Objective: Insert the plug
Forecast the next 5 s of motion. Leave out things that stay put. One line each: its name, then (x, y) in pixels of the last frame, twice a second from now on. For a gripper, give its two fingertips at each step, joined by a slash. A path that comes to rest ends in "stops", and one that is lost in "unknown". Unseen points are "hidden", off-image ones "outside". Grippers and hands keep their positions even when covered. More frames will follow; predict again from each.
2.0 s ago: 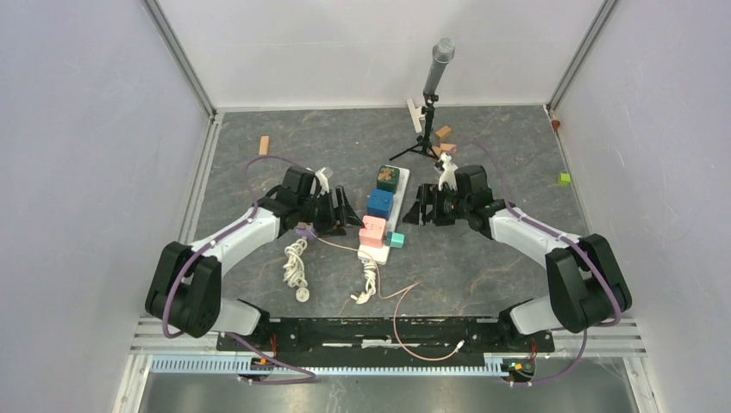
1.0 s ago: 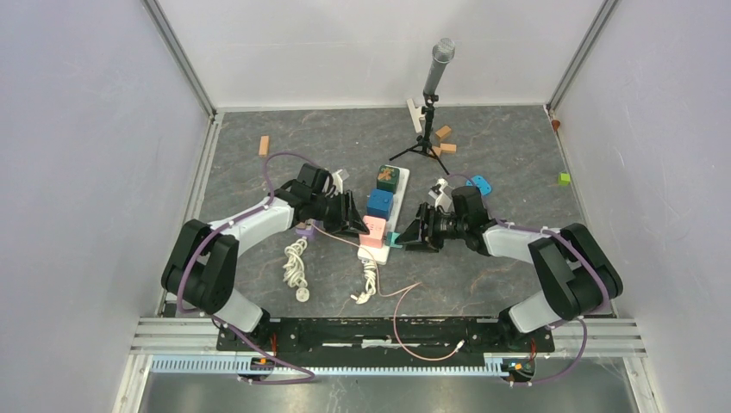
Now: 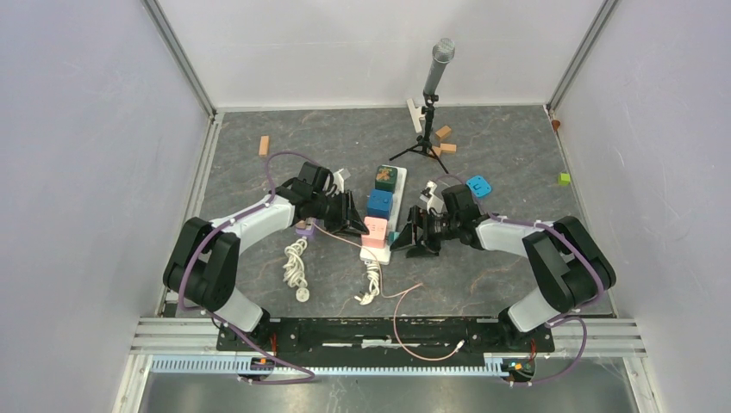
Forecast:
robot's left gripper: (362, 235)/(368, 233) (362, 234)/(367, 233) (363, 234)/(367, 233) (363, 234)/(367, 233) (363, 234)/(367, 233) (363, 233)/(366, 232) (362, 232)/(366, 231) (362, 232)/(366, 231) (362, 231)/(366, 230) (360, 227)/(380, 226) (354, 206)/(382, 207)
robot's right gripper: (391, 248)/(406, 254) (391, 239)/(404, 244) (397, 239)/(403, 242) (397, 238)/(402, 241) (395, 238)/(401, 242) (394, 237)/(399, 240) (391, 235)/(396, 239) (388, 235)/(393, 240) (389, 234)/(397, 238) (410, 194)/(434, 193) (465, 172)/(494, 175)

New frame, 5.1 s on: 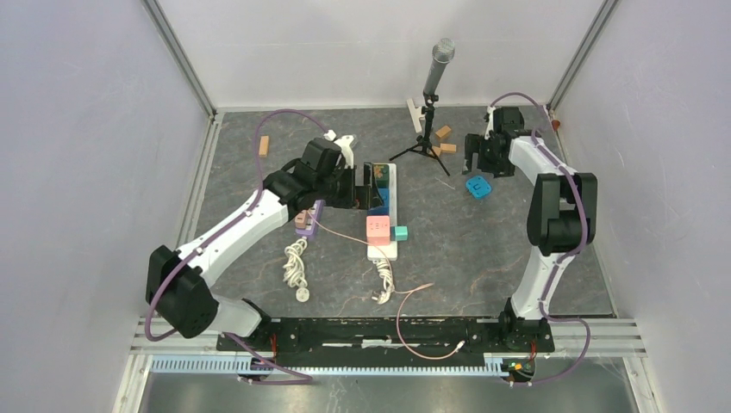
blue plug adapter: (479, 187) (479, 187) (471, 199) (464, 210) (463, 211) (460, 212) (462, 212) (464, 212) (465, 212) (453, 210) (436, 190)
robot's left gripper: (355, 201)/(382, 203) (356, 198)/(383, 200) (359, 195)/(386, 197) (364, 197)/(389, 198) (372, 205)/(397, 205) (414, 187)/(434, 202) (447, 203)/(457, 228) (449, 201)/(458, 226) (458, 205)/(463, 224) (447, 195)/(454, 215) (425, 180)/(434, 205)
robot's right gripper: (465, 172)/(494, 175) (463, 183)/(487, 183) (458, 204)/(478, 202) (454, 199)/(472, 196) (454, 204)/(478, 204) (452, 212)/(474, 215) (480, 221)/(506, 232) (480, 228)/(506, 239) (480, 229)/(506, 239) (473, 195)/(495, 203) (435, 165)/(448, 168)

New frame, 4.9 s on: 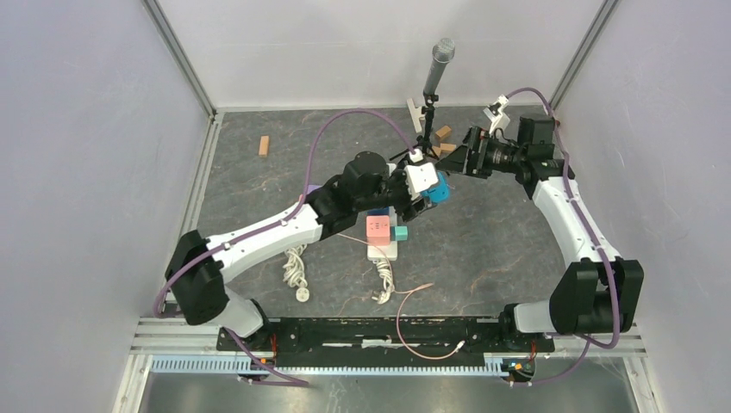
blue plug adapter: (437, 189) (427, 197) (424, 201) (423, 200) (423, 199) (424, 181) (425, 187) (423, 193) (416, 200) (412, 207) (410, 213)
robot's left gripper: (428, 178)/(437, 203) (417, 183)/(426, 208) (416, 186)/(423, 211) (414, 185)/(422, 210) (407, 175)/(421, 209) (355, 184)/(383, 201) (346, 227)/(368, 220) (385, 236)/(403, 225) (377, 223)/(396, 214) (351, 214)/(376, 208) (346, 214)/(372, 210)
robot's right gripper: (437, 165)/(451, 168) (429, 168)/(441, 170) (407, 192)/(414, 193) (407, 196)/(413, 197) (410, 198)/(412, 198) (416, 178)/(419, 177) (410, 193)/(413, 193) (419, 196)/(423, 196) (413, 197)/(417, 196) (399, 215)/(403, 214) (401, 219)/(404, 217)

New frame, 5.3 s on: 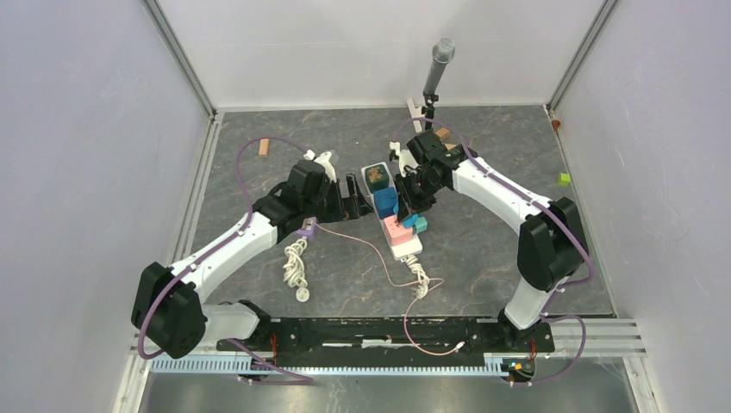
robot's left gripper: (346, 214)/(372, 210) (348, 215)/(373, 211) (350, 215)/(374, 212) (355, 219)/(376, 215) (360, 226)/(380, 222) (367, 233)/(385, 229) (370, 236)/(386, 231) (370, 236)/(387, 230) (378, 213)/(390, 210) stops

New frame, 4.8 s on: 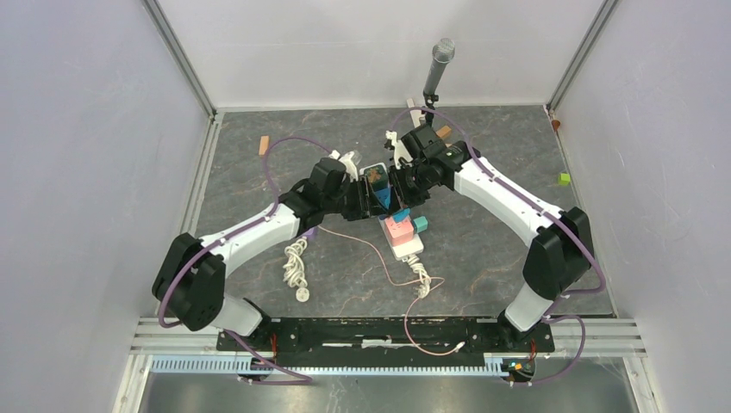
robot's left gripper: (379, 213)/(388, 212) (378, 215)/(386, 214) (369, 220)/(381, 218) (363, 214)/(378, 213) (361, 214)/(377, 213) (358, 212)/(375, 211) (360, 217)/(374, 216) (361, 222)/(374, 221) (361, 222)/(374, 221) (349, 221)/(371, 219) (312, 177)/(337, 168)
robot's right gripper: (390, 212)/(394, 211) (389, 209)/(393, 208) (398, 212)/(402, 211) (399, 221)/(403, 219) (400, 221)/(404, 220) (397, 223)/(402, 221) (395, 224)/(400, 222) (395, 225)/(399, 224) (395, 228)/(399, 226) (382, 227)/(409, 212) (396, 188)/(427, 177)

